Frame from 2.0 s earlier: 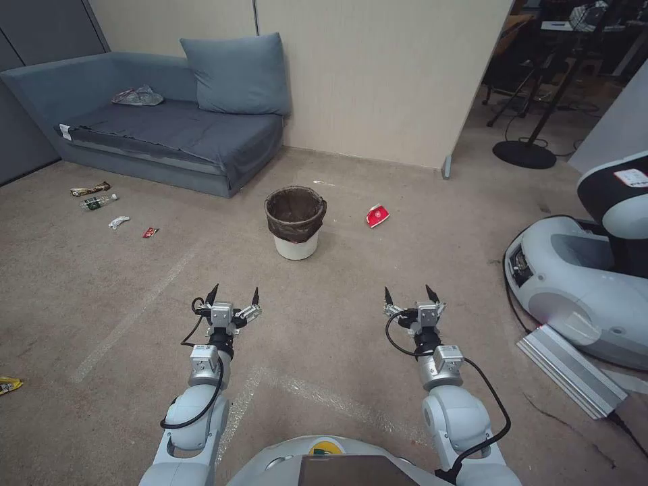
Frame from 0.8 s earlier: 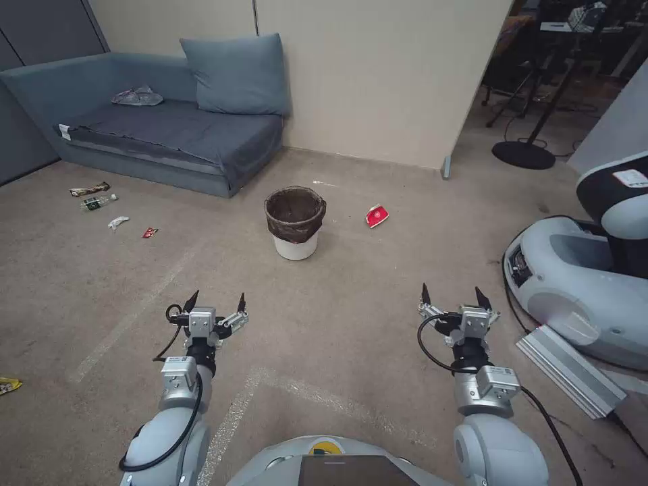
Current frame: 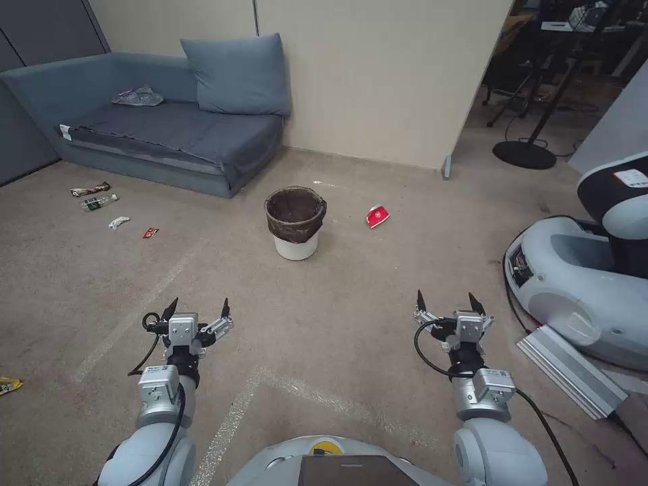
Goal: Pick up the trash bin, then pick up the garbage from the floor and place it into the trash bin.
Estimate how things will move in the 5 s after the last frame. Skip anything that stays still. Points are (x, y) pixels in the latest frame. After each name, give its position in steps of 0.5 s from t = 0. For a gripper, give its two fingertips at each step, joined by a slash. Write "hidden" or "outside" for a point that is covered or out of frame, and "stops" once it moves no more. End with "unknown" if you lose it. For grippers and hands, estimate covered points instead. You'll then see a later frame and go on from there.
white trash bin with dark liner: (296, 222) (295, 225) (294, 230) (294, 236) (293, 245) (292, 257) (290, 271) (289, 287) (288, 303) stops
crushed red and white paper cup: (377, 216) (377, 219) (378, 223) (380, 228) (382, 235) (385, 245) (388, 257) (391, 269) (395, 280) stops
robot's left gripper: (179, 299)/(228, 297) (182, 298)/(231, 296) (182, 297)/(231, 296) (183, 298)/(231, 296) (183, 298)/(232, 296) (183, 297)/(232, 295) (182, 297)/(231, 295) (182, 296)/(231, 294) (182, 296)/(231, 294) (193, 288)/(239, 288) (203, 291)/(247, 290)

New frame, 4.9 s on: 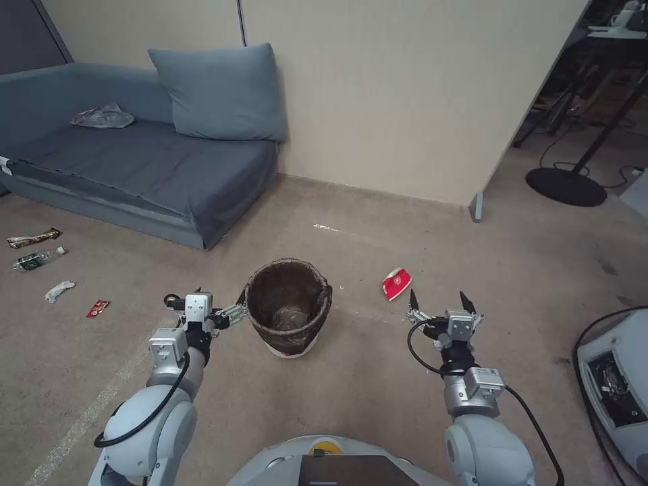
robot's left gripper: (202, 289)/(246, 289) (200, 300)/(242, 297) (216, 292)/(255, 290) (223, 286)/(260, 283) (230, 293)/(266, 289) (233, 301)/(267, 296) (234, 304)/(268, 298) (234, 305)/(267, 299) (243, 305)/(264, 301) (252, 303)/(256, 303) (254, 304)/(256, 303)
robot's right gripper: (459, 294)/(412, 291) (453, 297)/(408, 294) (451, 299)/(406, 296) (449, 301)/(405, 299) stops

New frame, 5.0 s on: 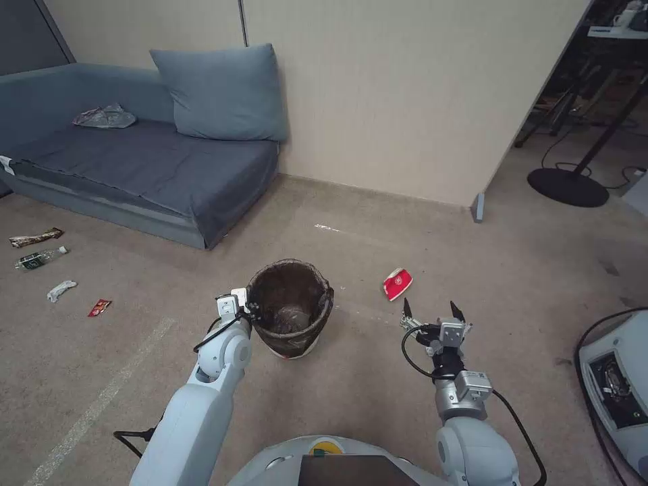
white trash bin with dark liner: (290, 308) (290, 320) (290, 312) (286, 311) (276, 314) (276, 316) (279, 316) stops
crushed red and white paper cup: (396, 283) (396, 283) (396, 283) (396, 283) (396, 283) (397, 286) (399, 293) (403, 304) (406, 315) (410, 330) (414, 343)
robot's left gripper: (254, 304)/(256, 303) (254, 300)/(255, 300) (248, 288)/(249, 288) (244, 288)/(245, 288) (232, 292)/(234, 292) (234, 293)/(236, 293) stops
robot's right gripper: (449, 304)/(405, 300) (453, 301)/(409, 297) (457, 300)/(412, 295) (462, 299)/(417, 293) (470, 298)/(424, 291) stops

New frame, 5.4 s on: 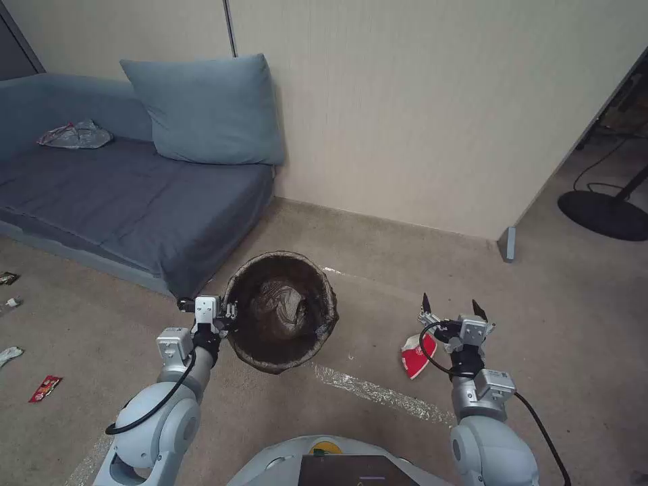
crushed red and white paper cup: (417, 354) (417, 354) (417, 354) (417, 354) (417, 354) (417, 354) (417, 354) (417, 354) (416, 353) (417, 348) (424, 327)
robot's right gripper: (471, 302)/(425, 295) (469, 316)/(427, 307) (461, 331)/(423, 323) (451, 347)/(417, 336) (446, 355)/(414, 342) (441, 353)/(410, 340) (434, 349)/(404, 336) (430, 343)/(400, 331) (425, 340)/(401, 330) (415, 337)/(406, 333) (412, 338)/(412, 338)

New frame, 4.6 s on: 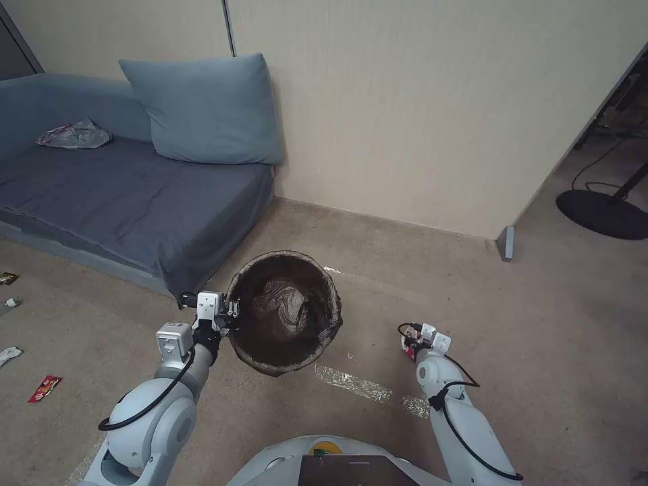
crushed red and white paper cup: (417, 347) (426, 322) (434, 298) (391, 291) (348, 283) (305, 276) (292, 297) (287, 323) stops
robot's right gripper: (414, 337)/(408, 334) (413, 338)/(413, 338) (431, 307)/(431, 307) (410, 245)/(409, 245) (355, 231)/(355, 231) (303, 276)/(303, 276) (292, 301)/(292, 302) (285, 306)/(280, 313) (296, 293)/(275, 320) (324, 252)/(292, 284) (385, 244)/(348, 262)

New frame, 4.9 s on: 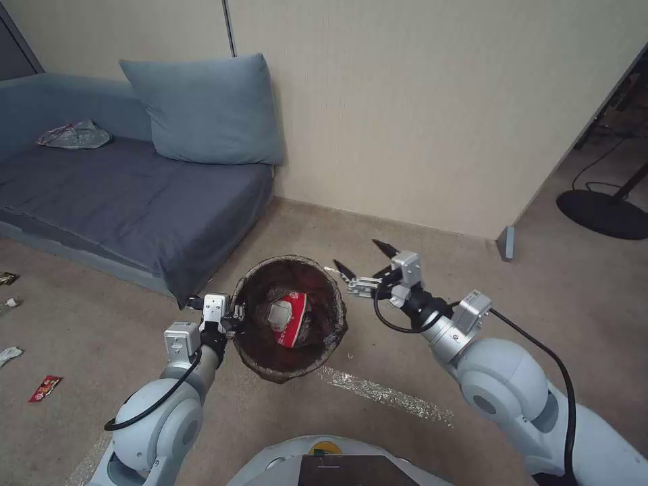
white trash bin with dark liner: (290, 319) (286, 320) (282, 321) (281, 324) stops
crushed red and white paper cup: (288, 318) (284, 318) (280, 319) (279, 322) stops
robot's left gripper: (245, 291)/(246, 291) (240, 291)/(240, 291) (238, 292)/(239, 292) (238, 296)/(239, 296) stops
robot's right gripper: (378, 244)/(341, 262) (452, 270)/(407, 276) (489, 301)/(438, 303) (492, 297)/(440, 298) (486, 296)/(436, 297) (486, 296)/(436, 297) (484, 296)/(434, 297) (479, 296)/(430, 297) stops

